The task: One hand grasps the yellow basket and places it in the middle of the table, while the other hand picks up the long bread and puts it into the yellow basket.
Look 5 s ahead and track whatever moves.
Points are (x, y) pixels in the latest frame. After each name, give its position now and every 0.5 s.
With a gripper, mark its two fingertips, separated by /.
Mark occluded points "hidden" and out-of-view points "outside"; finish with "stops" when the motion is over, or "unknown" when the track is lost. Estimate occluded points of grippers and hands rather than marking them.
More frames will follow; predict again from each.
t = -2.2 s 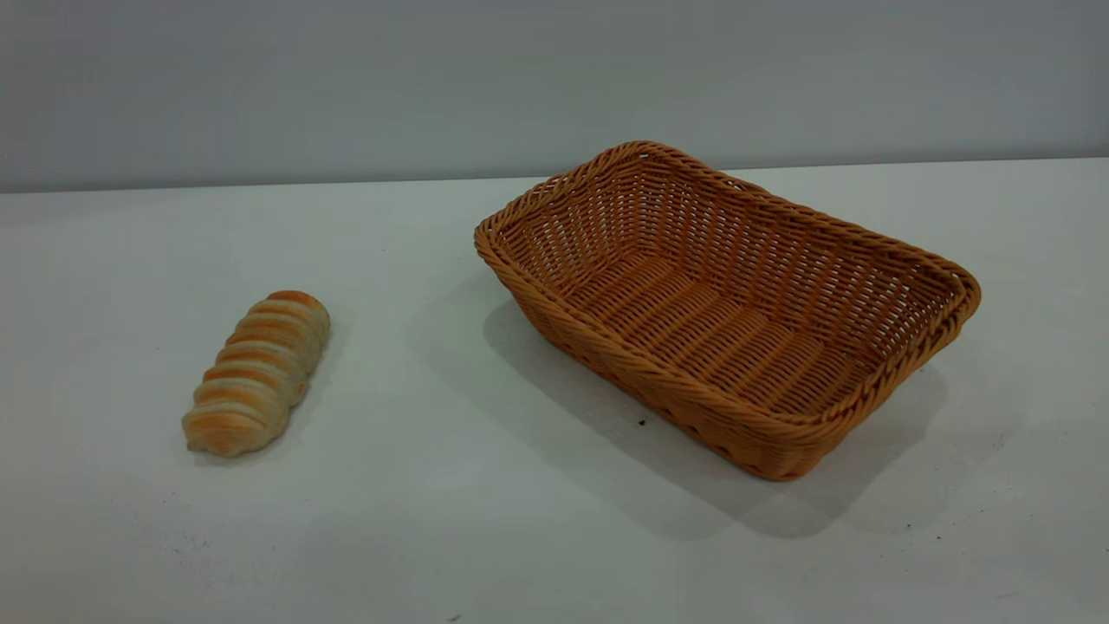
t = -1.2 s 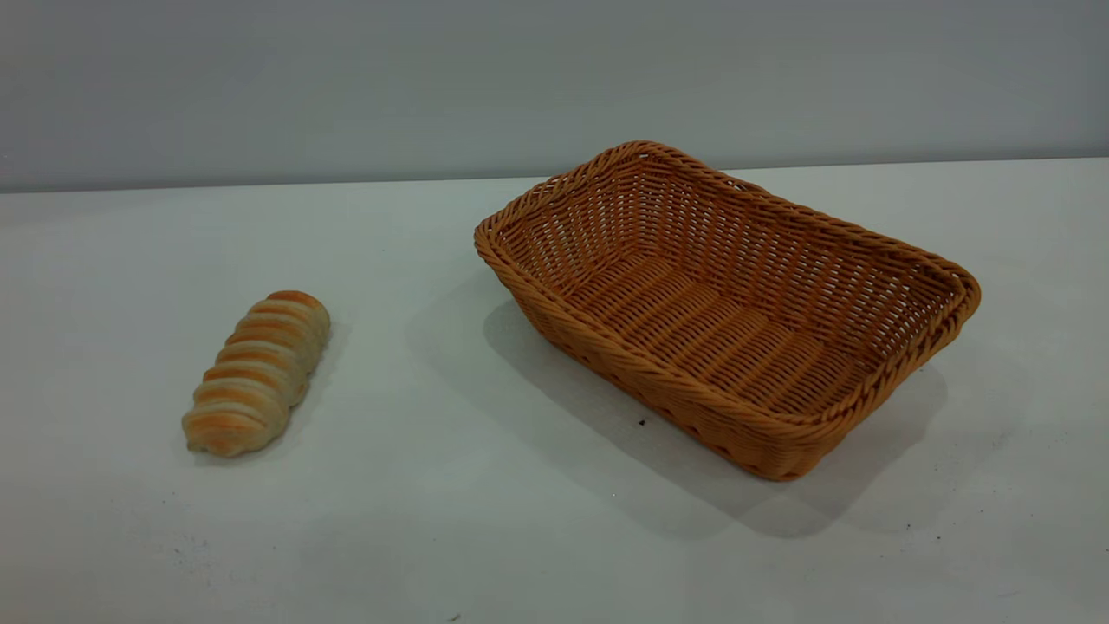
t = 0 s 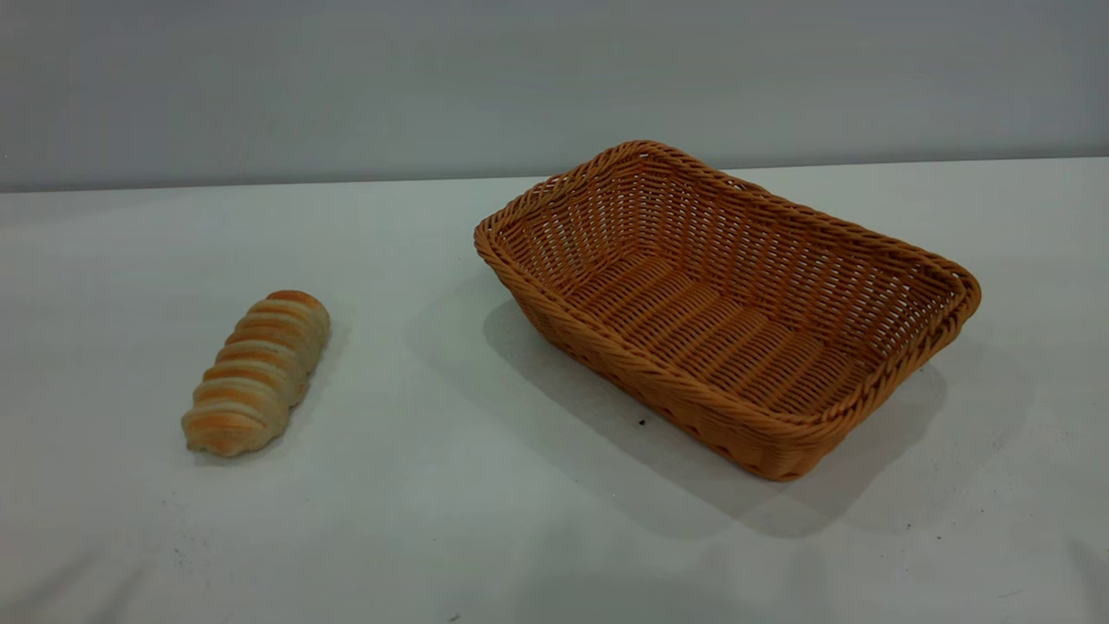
woven wicker basket: (726, 312) (726, 312) (726, 312) (726, 312) (726, 312) (686, 318) (606, 332) (555, 342) (504, 351) (489, 363) (527, 362)
robot's right gripper: outside outside (1021, 239)/outside (906, 341)/(986, 376) (840, 380)/(911, 415) (826, 392)/(854, 409) (802, 366)/(808, 368) (716, 341)/(721, 343) (694, 367)/(700, 369) (680, 361)/(724, 371) (789, 220)/(851, 230)

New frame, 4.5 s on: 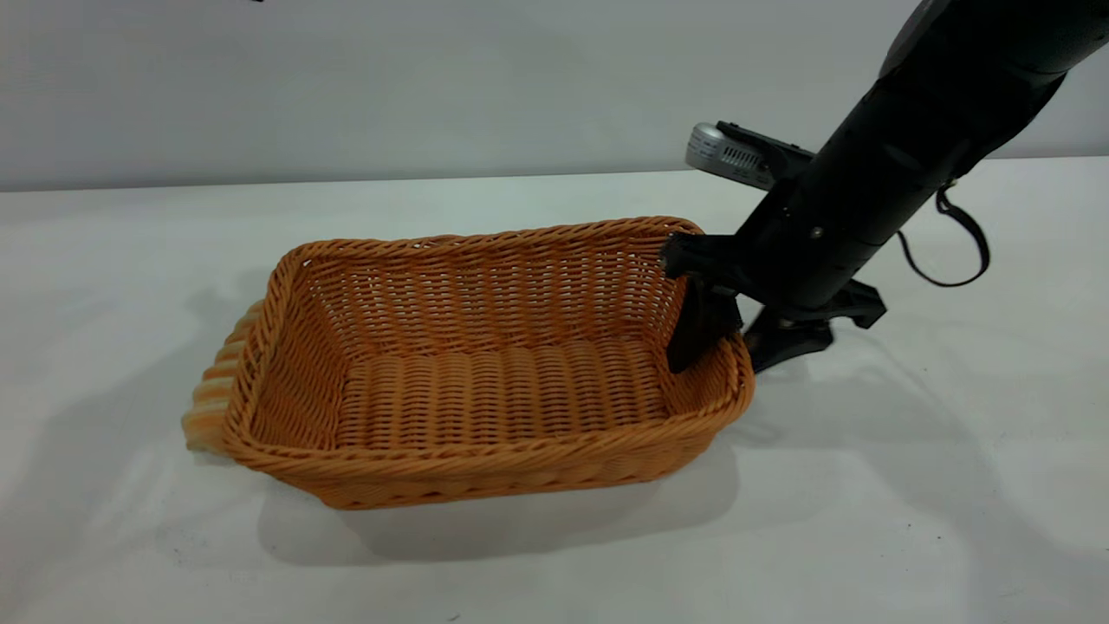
woven wicker basket: (489, 364) (527, 362) stops
long ridged bread: (257, 373) (257, 373) (257, 373) (257, 373) (257, 373) (256, 373) (243, 331) (261, 219) (390, 204) (521, 318) (554, 392)
robot's left gripper: outside outside (164, 70)/(201, 79) (155, 235)/(189, 239) (190, 333)/(223, 335) (234, 358)/(265, 363) (237, 352)/(239, 353) (203, 181)/(206, 181) (413, 152)/(414, 152) (494, 280)/(515, 291) (459, 148)/(505, 164)
robot's right gripper: (680, 359)/(729, 371) (795, 209)/(858, 218) (912, 36)/(982, 32) (1086, 6)/outside outside outside outside outside outside stops

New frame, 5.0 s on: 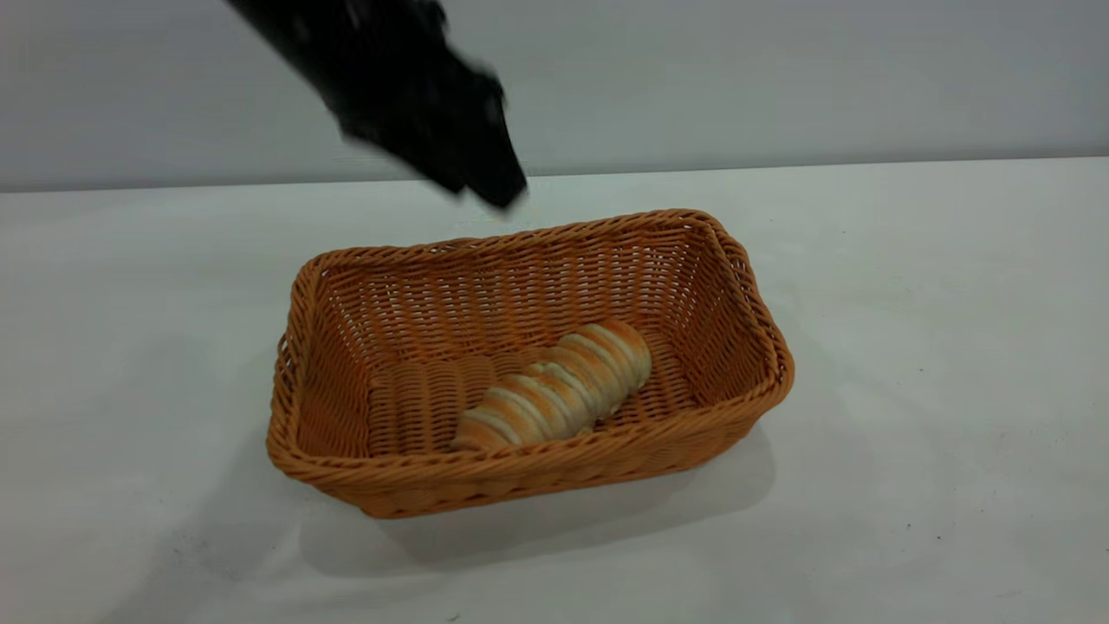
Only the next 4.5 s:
robot's left gripper: (467, 178)/(514, 195) outside outside outside outside outside outside outside outside outside

